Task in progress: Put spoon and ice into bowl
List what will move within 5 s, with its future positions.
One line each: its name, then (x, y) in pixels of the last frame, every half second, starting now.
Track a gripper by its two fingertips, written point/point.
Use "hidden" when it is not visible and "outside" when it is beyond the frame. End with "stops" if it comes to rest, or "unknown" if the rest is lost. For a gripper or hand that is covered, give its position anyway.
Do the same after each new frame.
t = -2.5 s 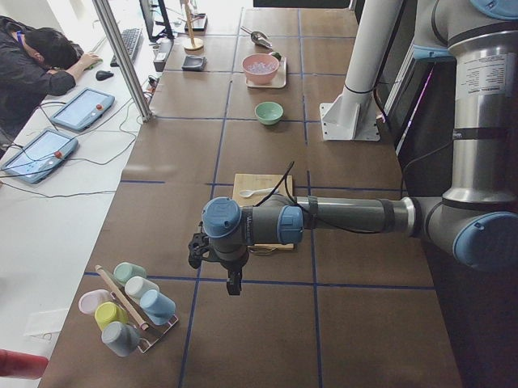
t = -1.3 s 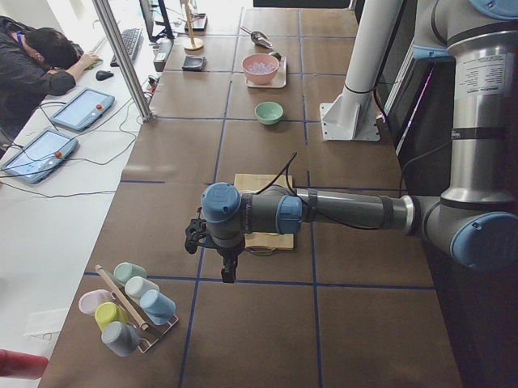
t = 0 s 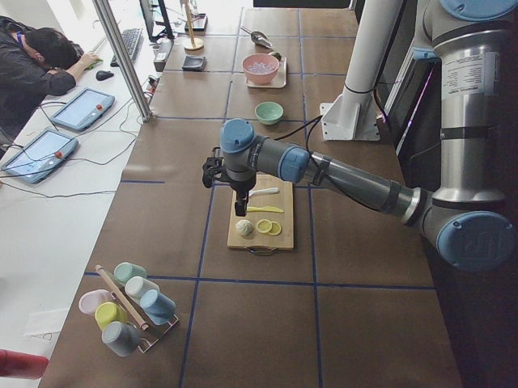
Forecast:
white spoon: (259, 192) (259, 192) (259, 192) (259, 192) (259, 192) (259, 192) (259, 191) (259, 190) (260, 173) (264, 140) (269, 115)
robot's left gripper: (244, 213)/(247, 189) (255, 195)/(254, 174) (256, 196)/(254, 177) (261, 197)/(258, 179) (262, 200)/(260, 184) (262, 199)/(260, 187) (262, 198)/(261, 188) (262, 193)/(261, 190) (265, 179)/(265, 176) (263, 140)/(262, 137) (278, 111)/(277, 109)

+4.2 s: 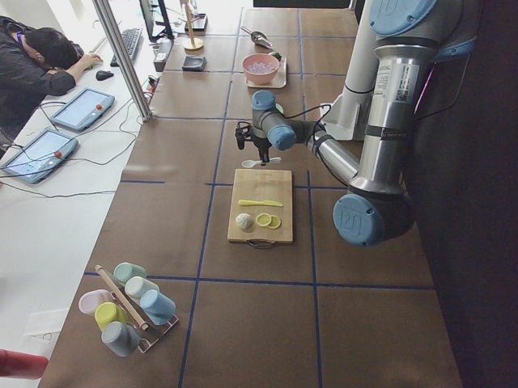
white spoon: (261, 162) (266, 125) (270, 111) (274, 104) (277, 112) stops
robot's left gripper: (264, 165)/(263, 162) (269, 125)/(268, 123) (278, 106)/(277, 104) (278, 106)/(277, 104) (279, 108)/(278, 103) (274, 107)/(272, 94) (263, 120)/(263, 105) (253, 133)/(256, 117) (254, 141)/(257, 125) stops
robot's right gripper: outside outside (254, 1)/outside (254, 4)/outside (252, 7)/(255, 2) (249, 12)/(251, 8) (249, 27)/(250, 22) (254, 47)/(254, 39) (259, 56)/(259, 48) (264, 64)/(262, 56) (265, 67)/(263, 60)

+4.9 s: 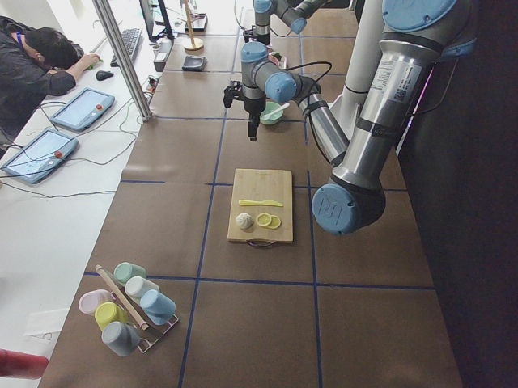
robot's left gripper: (254, 141)/(258, 125) (254, 140)/(258, 124) (255, 140)/(259, 123) (256, 140)/(260, 123) (256, 139)/(260, 122) (257, 144)/(261, 127) (254, 169)/(260, 151) (252, 192)/(260, 173) (257, 206)/(265, 186) (257, 225)/(265, 204) (255, 237)/(263, 213)
robot's right gripper: (265, 67)/(263, 60) (265, 66)/(263, 60) (264, 67)/(262, 61) (264, 67)/(263, 62) (262, 63)/(261, 60) (259, 62)/(258, 59) (261, 83)/(261, 81) (267, 103)/(267, 100) (269, 106)/(269, 102) (260, 94)/(261, 84) (242, 47)/(242, 39)

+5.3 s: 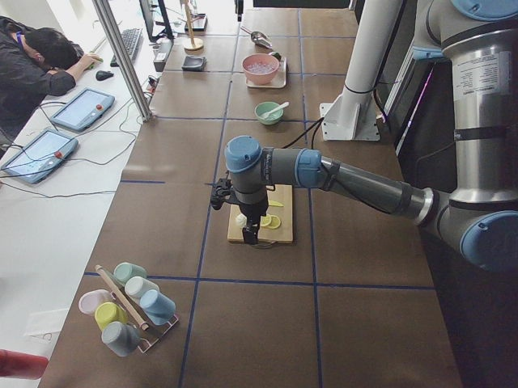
robot's left gripper: (255, 242)/(263, 217) (256, 244)/(263, 218) (256, 244)/(263, 219) (256, 245)/(264, 219) (257, 247)/(264, 221) (255, 261)/(261, 234) (237, 282)/(244, 253) (233, 291)/(240, 262) (234, 291)/(241, 262) (237, 292)/(244, 263) (238, 293)/(245, 264)
robot's right gripper: (240, 22)/(238, 15) outside outside stops

